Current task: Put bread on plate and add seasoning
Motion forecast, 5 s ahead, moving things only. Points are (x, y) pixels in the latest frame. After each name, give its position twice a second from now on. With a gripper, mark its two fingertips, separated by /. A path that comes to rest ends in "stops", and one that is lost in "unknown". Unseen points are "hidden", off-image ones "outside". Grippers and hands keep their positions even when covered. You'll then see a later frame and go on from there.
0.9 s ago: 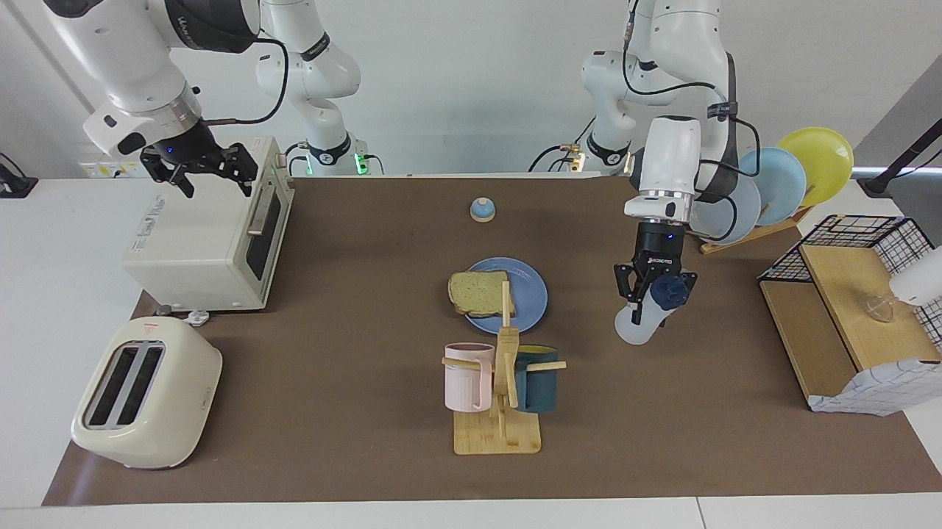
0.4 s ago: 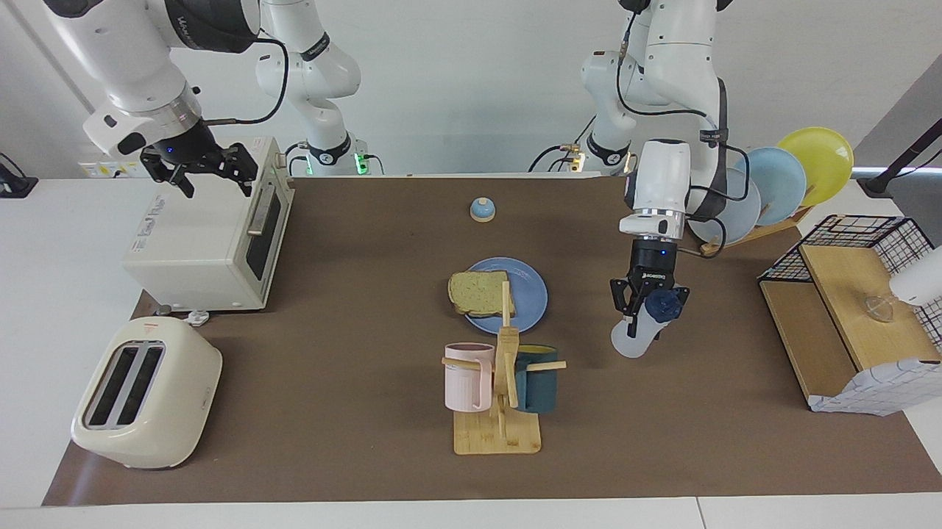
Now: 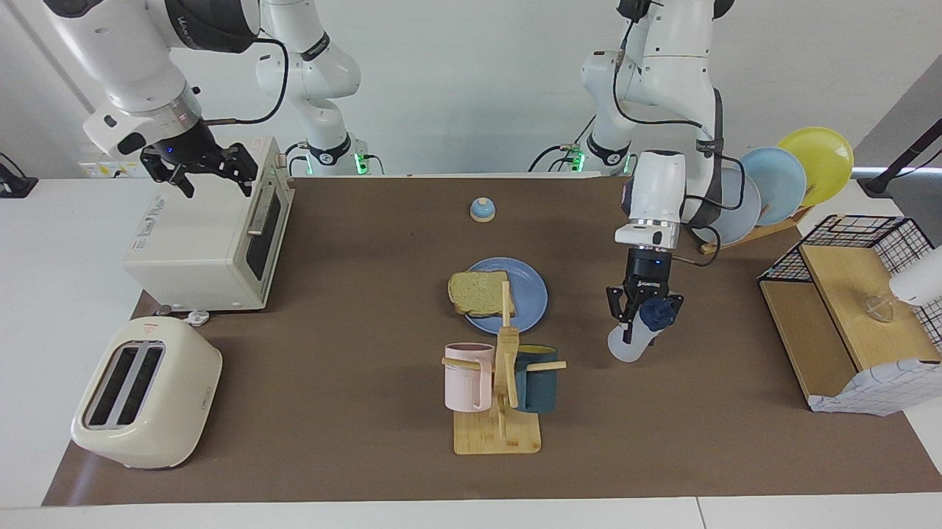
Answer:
robot's left gripper: (631, 343)/(651, 345) (622, 350)/(642, 352) (620, 349)/(638, 351) (619, 349)/(639, 351) (608, 342)/(650, 346) (602, 338)/(643, 342) (602, 327)/(643, 332) (604, 305)/(644, 310) (591, 280)/(632, 288) (573, 260)/(617, 269) (570, 248)/(617, 256)

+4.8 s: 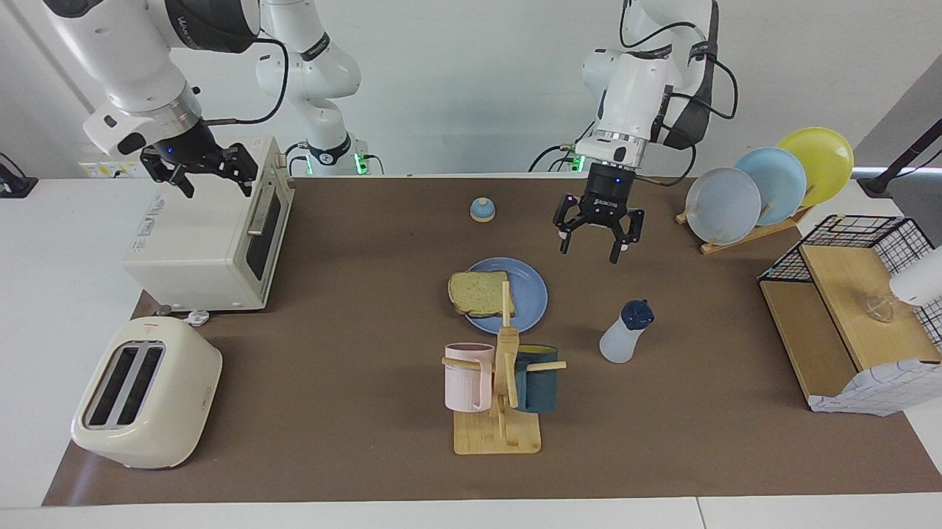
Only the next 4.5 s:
robot's left gripper: (567, 253)/(613, 262) (581, 235)/(631, 240) (606, 212)/(657, 212) (672, 192)/(724, 192) (723, 180)/(775, 181) (709, 178)/(758, 179) (703, 179)/(751, 179) (709, 188)/(758, 188) stops

